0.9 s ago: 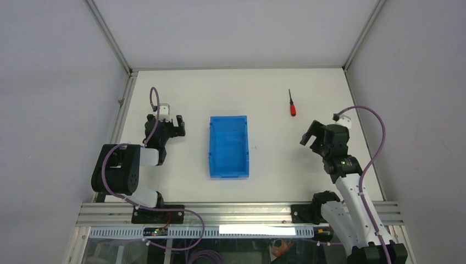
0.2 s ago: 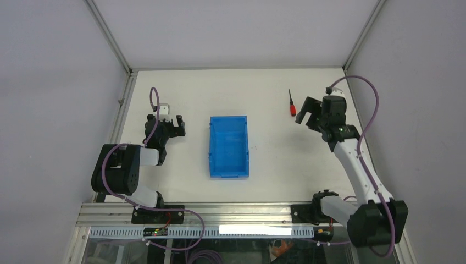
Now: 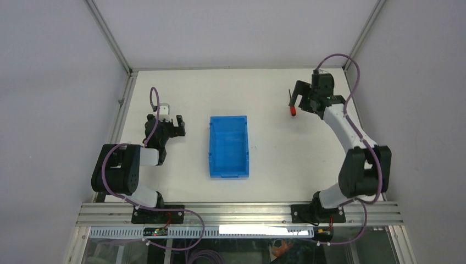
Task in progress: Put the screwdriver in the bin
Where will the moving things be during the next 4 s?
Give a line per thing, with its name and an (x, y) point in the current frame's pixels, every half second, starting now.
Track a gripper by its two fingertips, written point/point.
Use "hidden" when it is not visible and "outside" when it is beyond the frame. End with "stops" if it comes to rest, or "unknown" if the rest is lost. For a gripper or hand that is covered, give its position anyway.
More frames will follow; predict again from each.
red-handled screwdriver: (292, 103) (292, 103) (294, 103) (290, 91) hidden hidden hidden hidden (227, 155)
robot's right gripper: (291, 103)/(311, 109) (287, 107)/(302, 109) (295, 110)/(296, 110) (297, 95)/(299, 96) (246, 108)/(249, 108) (231, 142)/(234, 142) (227, 157)/(230, 157) (222, 153)/(231, 152) (243, 117)/(266, 116)

